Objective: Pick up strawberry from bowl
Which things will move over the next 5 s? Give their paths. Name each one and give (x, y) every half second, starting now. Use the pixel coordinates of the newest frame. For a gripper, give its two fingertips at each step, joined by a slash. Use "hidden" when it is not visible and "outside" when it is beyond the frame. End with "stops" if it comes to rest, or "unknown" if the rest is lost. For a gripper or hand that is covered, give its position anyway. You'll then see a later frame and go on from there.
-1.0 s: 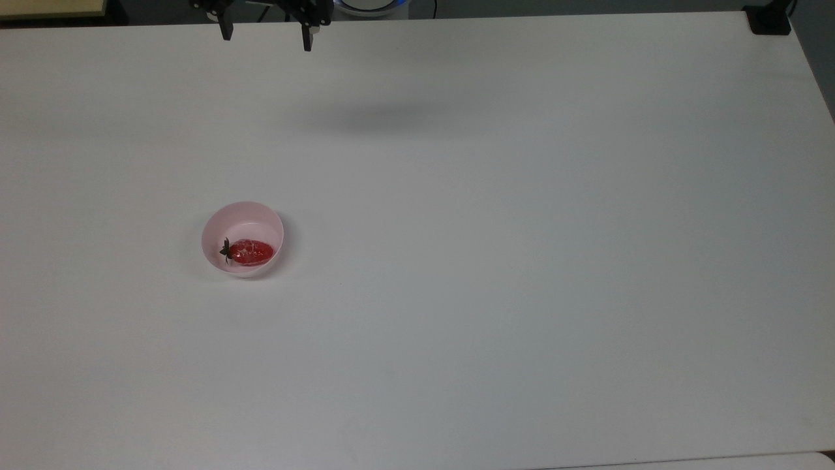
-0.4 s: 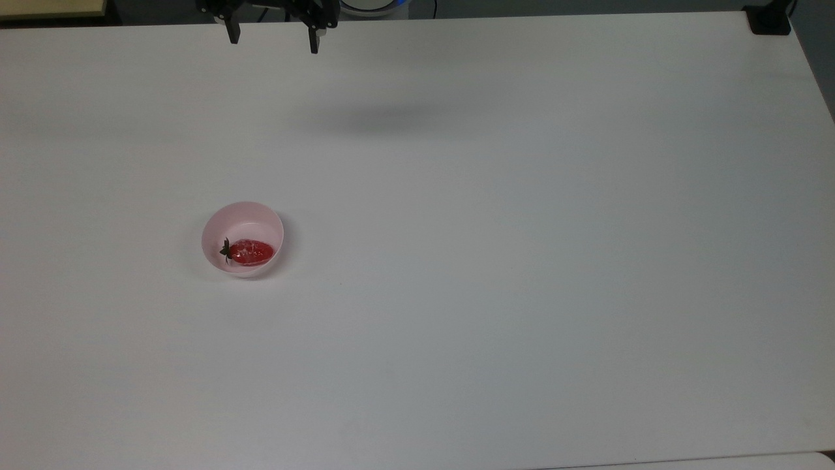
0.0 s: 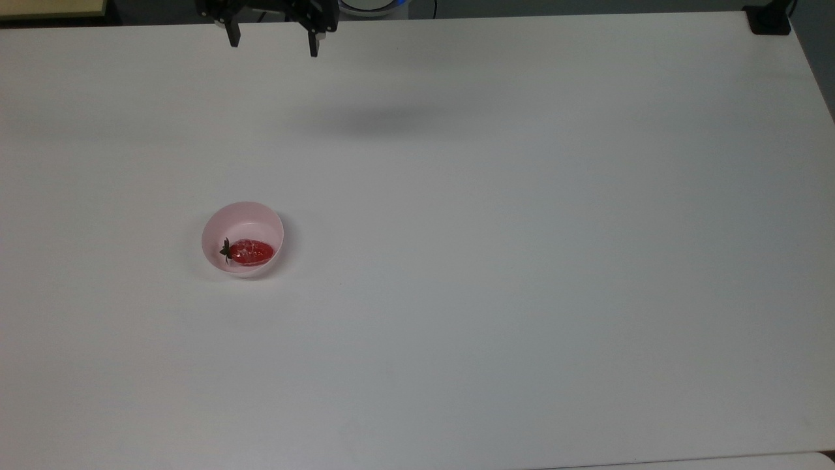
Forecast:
red strawberry: (248, 252) (248, 252) (248, 252) (248, 252) (248, 252) (248, 252) (246, 251) (242, 247) (240, 251) (236, 248) (216, 228)
gripper: (239, 43)/(310, 51) (197, 101)/(263, 115) (173, 136)/(226, 159) (194, 175)/(218, 216) (213, 210)/(229, 243) (227, 223)/(243, 252) (230, 225)/(246, 254) (230, 232)/(242, 252) (236, 236)/(253, 264) (238, 244)/(249, 262) (225, 239)/(237, 257)

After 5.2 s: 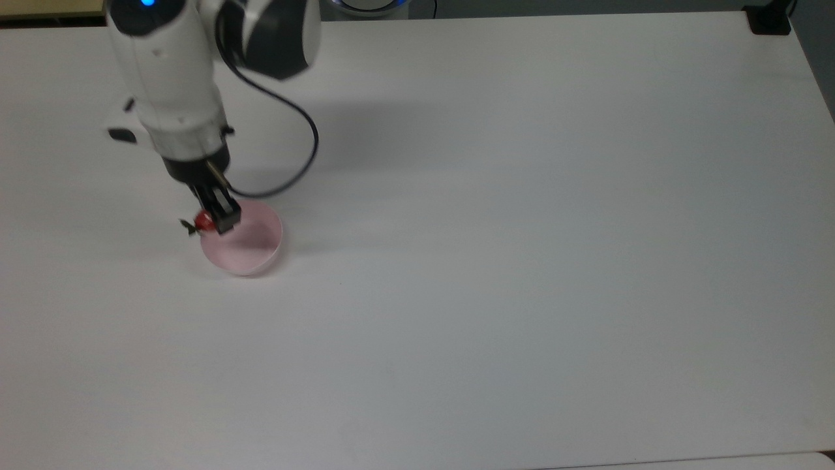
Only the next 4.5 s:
red strawberry: (207, 221) (152, 155) (125, 176) (113, 214) stops
gripper: (214, 218)/(226, 236) (150, 141)/(174, 149) (102, 186)/(129, 191) (108, 217)/(138, 221) (85, 212)/(143, 222) (107, 138)/(170, 155) (184, 54)/(248, 76) (229, 44)/(298, 58) stops

